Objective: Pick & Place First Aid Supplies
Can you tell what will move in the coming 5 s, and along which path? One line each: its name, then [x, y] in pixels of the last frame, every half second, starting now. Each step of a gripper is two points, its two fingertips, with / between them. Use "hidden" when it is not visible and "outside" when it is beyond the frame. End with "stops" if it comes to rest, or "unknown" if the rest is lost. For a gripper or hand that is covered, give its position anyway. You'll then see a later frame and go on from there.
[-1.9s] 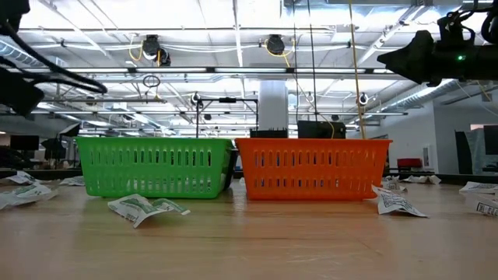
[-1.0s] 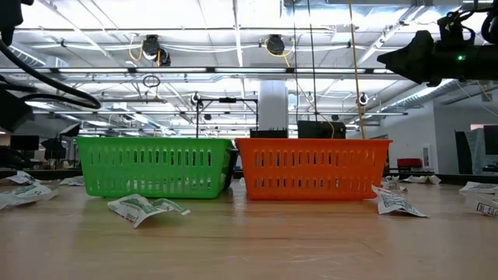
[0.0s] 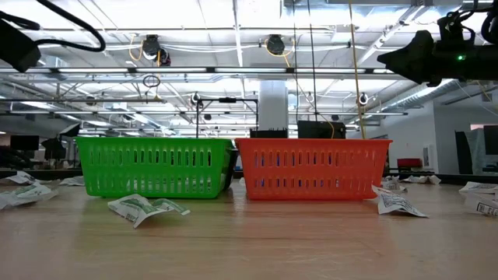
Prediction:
white first aid packet: hidden hidden [118, 99] [161, 108] [173, 138] [171, 157] [171, 180] [171, 184] stops
robot's left gripper: outside outside [119, 99]/[119, 99] [166, 105]/[166, 105] [169, 137]/[169, 137] [168, 155]/[168, 155] [164, 155]/[171, 155] [162, 127]/[180, 125] [134, 120]/[155, 119] [17, 103]/[41, 101] outside

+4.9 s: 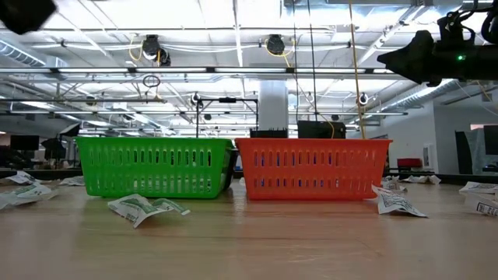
white and green packet: hidden hidden hidden hidden hidden hidden hidden [100, 104] [135, 113] [158, 144] [157, 171]
robot's left gripper: outside outside outside outside outside outside outside [39, 103]/[39, 103] [140, 114]/[140, 114] [143, 146]/[143, 146] [151, 157]/[150, 157]

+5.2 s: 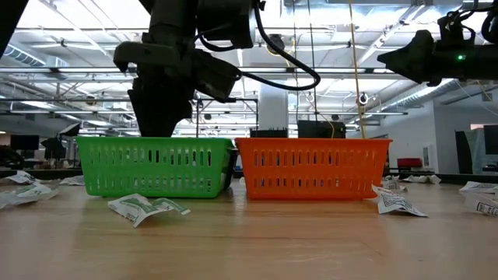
white and green packet: [20, 195] [20, 195] [20, 195] [20, 195] [20, 195] [20, 195] [19, 195] [18, 194] [17, 193] [22, 146] [27, 100]
robot's left gripper: [154, 158]/[151, 157] [158, 140]/[160, 135] [152, 105]/[168, 97] [97, 95]/[118, 90] outside/[27, 83] outside/[8, 122] outside outside outside outside outside

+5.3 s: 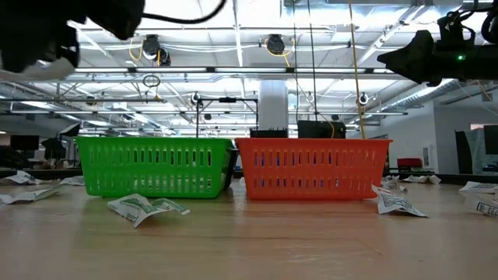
white and green packet: [30, 72] [105, 95] [151, 116] [158, 147] [157, 169] [156, 176] stops
white and green packet: [146, 209] [146, 209] [146, 209] [146, 209] [146, 209] [146, 209] [146, 209] [146, 209] [146, 209] [146, 209] [127, 192]
robot's left gripper: [17, 72]/[17, 72] [108, 99]/[108, 99] [158, 113]/[158, 113] [154, 156]/[154, 156] [157, 153]/[149, 149] [170, 111]/[133, 101] [175, 96]/[123, 89] [186, 84]/[121, 72] [180, 120]/[100, 111] [181, 189]/[91, 195] [143, 205]/[123, 207]

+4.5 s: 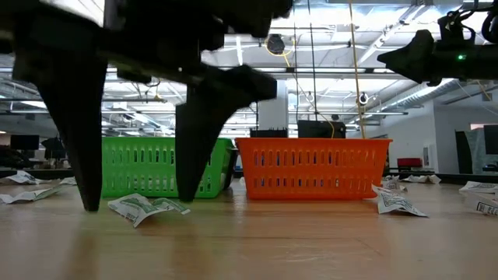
white and green packet: [146, 209] [127, 192] [138, 131] [153, 80] [165, 112] [166, 143] [168, 158] [171, 162] stops
robot's left gripper: [181, 189]/[91, 195] [143, 205]/[123, 207] [141, 127]/[140, 126] [167, 82]/[167, 81] [177, 113]/[177, 113] [184, 141]/[184, 140] [180, 159]/[176, 159] [178, 146]/[182, 142] [158, 134]/[187, 129] [108, 132]/[143, 127] [27, 130]/[72, 125]

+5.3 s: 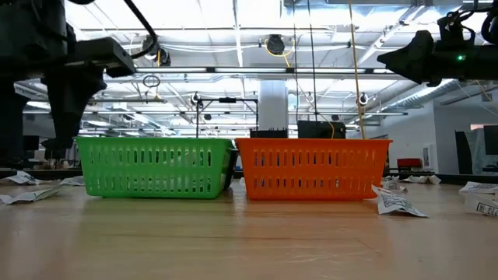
white and green packet: [30, 195] [30, 195] [27, 190] [29, 151] [59, 121] [119, 104] [155, 115] [163, 151] [163, 162] stops
robot's left gripper: [15, 154]/[66, 146] [2, 195]/[56, 190] [12, 198]/[20, 198] [9, 161]/[9, 161] [13, 114]/[13, 114] [109, 98]/[109, 98] [154, 129]/[154, 129] [165, 146]/[159, 145] [169, 141]/[148, 138] [167, 115]/[122, 113] [105, 98]/[29, 93]

